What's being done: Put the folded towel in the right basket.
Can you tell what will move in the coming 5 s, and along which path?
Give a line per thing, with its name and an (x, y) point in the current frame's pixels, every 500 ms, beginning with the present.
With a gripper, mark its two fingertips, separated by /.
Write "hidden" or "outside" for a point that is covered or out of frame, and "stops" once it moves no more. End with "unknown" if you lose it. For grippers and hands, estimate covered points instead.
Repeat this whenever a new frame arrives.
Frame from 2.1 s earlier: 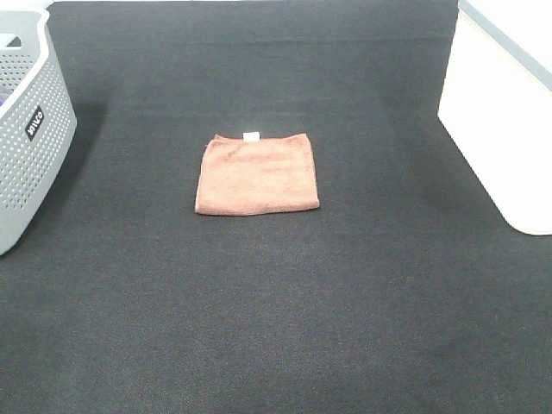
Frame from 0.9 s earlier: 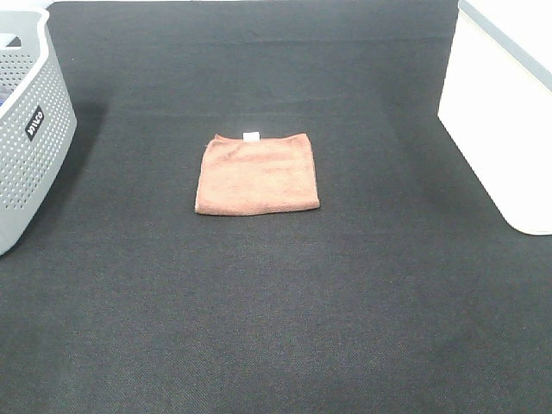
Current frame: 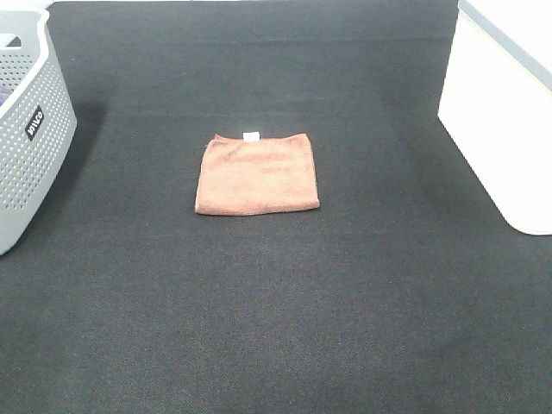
black robot gripper: outside outside outside outside outside outside outside outside (323, 120)/(365, 128) (305, 143)/(345, 153) (286, 166)/(324, 178)

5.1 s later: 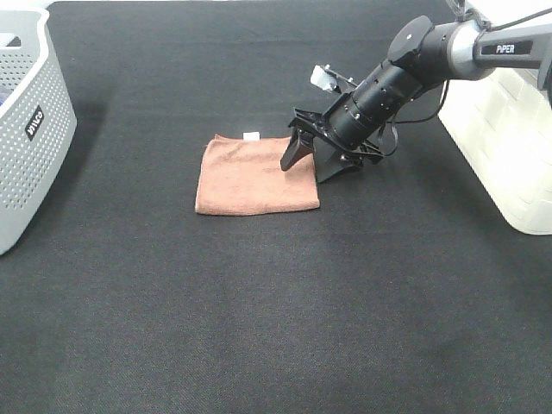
folded orange towel: (257, 175) (273, 163) (289, 152) (307, 133) (368, 46) (461, 17) (533, 15) hidden hidden hidden hidden
black robot gripper: (284, 169)/(321, 181) (293, 145)/(319, 153) (301, 120)/(317, 125) (314, 89)/(320, 91) (349, 16)/(355, 17) outside outside outside outside outside outside

